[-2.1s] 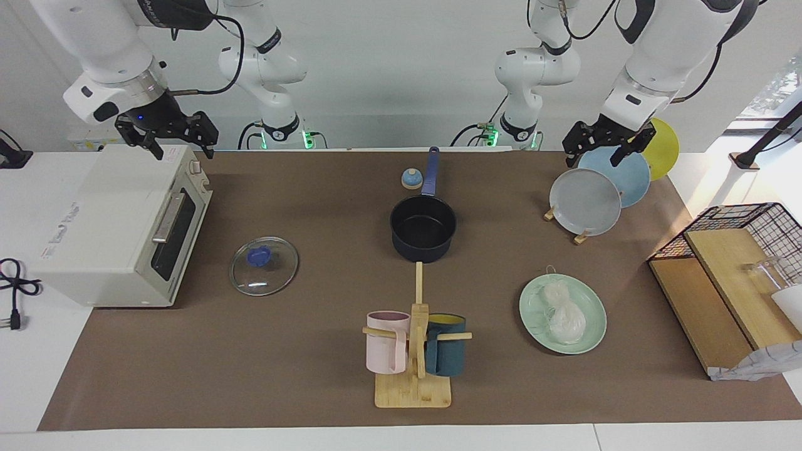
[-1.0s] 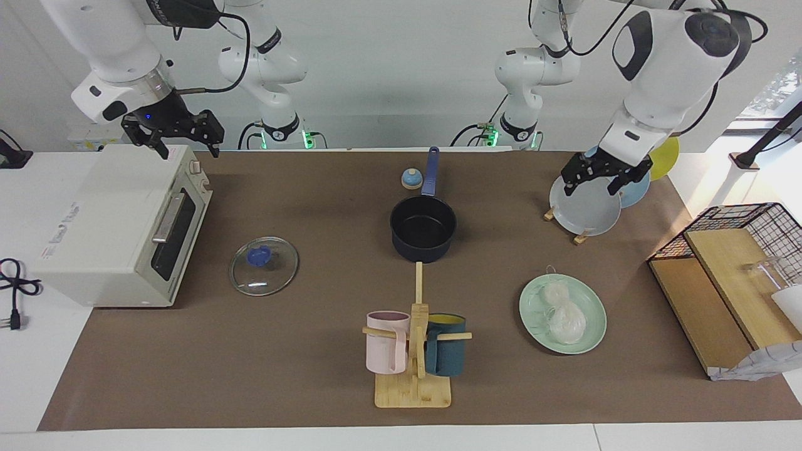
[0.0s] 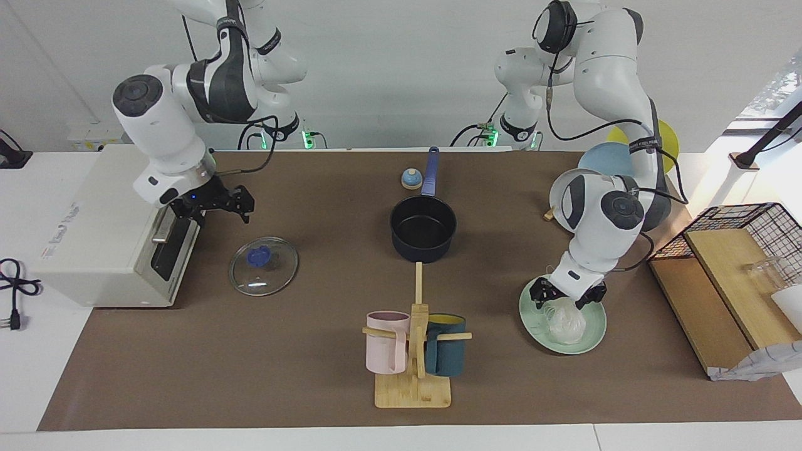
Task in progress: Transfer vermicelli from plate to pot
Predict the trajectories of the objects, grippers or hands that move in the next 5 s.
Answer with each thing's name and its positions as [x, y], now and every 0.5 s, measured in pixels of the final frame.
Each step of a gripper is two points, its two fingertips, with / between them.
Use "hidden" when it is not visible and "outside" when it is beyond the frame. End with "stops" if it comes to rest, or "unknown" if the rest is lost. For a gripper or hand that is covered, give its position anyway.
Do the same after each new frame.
white vermicelli bundle: [563, 312] [563, 312] [563, 313] [574, 293] [536, 237] [453, 205] [437, 223] [433, 229] [428, 232] stops
glass lid with blue knob: [263, 266] [263, 266] [263, 266] [263, 266] [263, 266] [263, 266] [262, 264] [265, 257] [282, 246] [320, 233] [378, 213]
robot's left gripper: [541, 307]/[578, 307] [542, 309]/[579, 310] [553, 311]/[568, 312] [569, 289]/[578, 289] [531, 228]/[541, 228] [447, 196]/[456, 196] [430, 217]/[439, 217] [428, 231]/[436, 230] [421, 227]/[443, 226] [495, 195]/[532, 195] [554, 183]/[594, 182]
robot's right gripper: [205, 225]/[246, 222] [235, 252]/[272, 248] [241, 254]/[276, 249] [244, 261]/[279, 255] [245, 262]/[277, 257] [250, 263]/[273, 259] [246, 260]/[271, 255] [252, 250]/[278, 244] [268, 241]/[294, 235] [288, 235]/[314, 230] [363, 206]/[389, 203]

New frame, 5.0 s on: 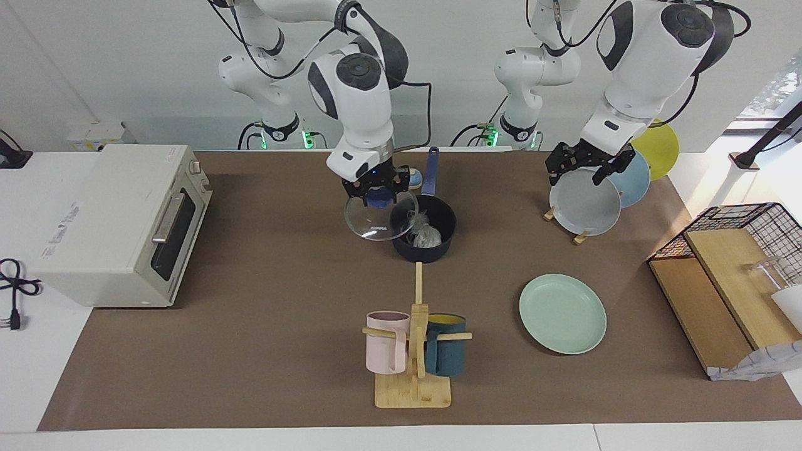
glass lid with blue knob: [381, 212] [422, 219] stops
robot's left gripper: [555, 182]/[595, 182] [568, 166]/[610, 163] [569, 167]/[611, 165] [564, 166]/[605, 164] [562, 167]/[603, 165] [565, 167]/[606, 165] [564, 167]/[605, 165] [565, 167]/[607, 165] stops
robot's right gripper: [366, 205]/[392, 202] [414, 211]/[438, 211] [414, 217]/[438, 217] [412, 216]/[435, 217] [411, 216]/[435, 216] [411, 215]/[435, 215] [412, 215]/[435, 215] [412, 214]/[435, 215] [413, 213]/[436, 214] [413, 213]/[438, 214] [395, 216]/[431, 218]

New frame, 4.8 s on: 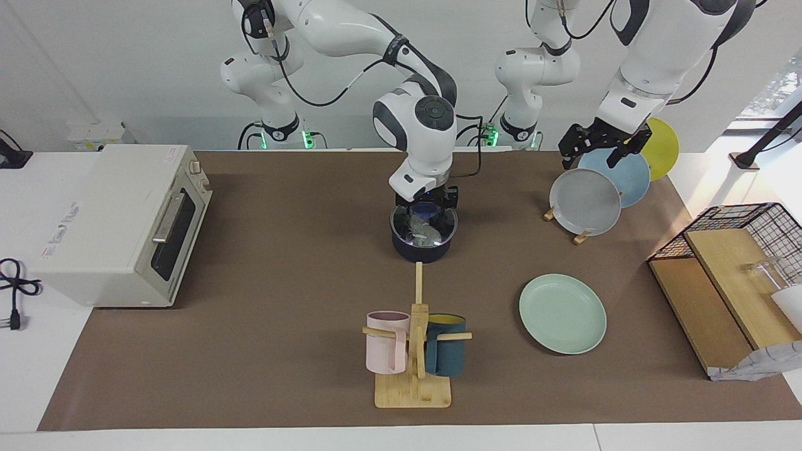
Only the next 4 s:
robot's right gripper: [406, 215]/[440, 216] [354, 208]/[394, 211] [250, 164]/[294, 167] [182, 166]/[226, 168] [177, 167]/[223, 168] stops

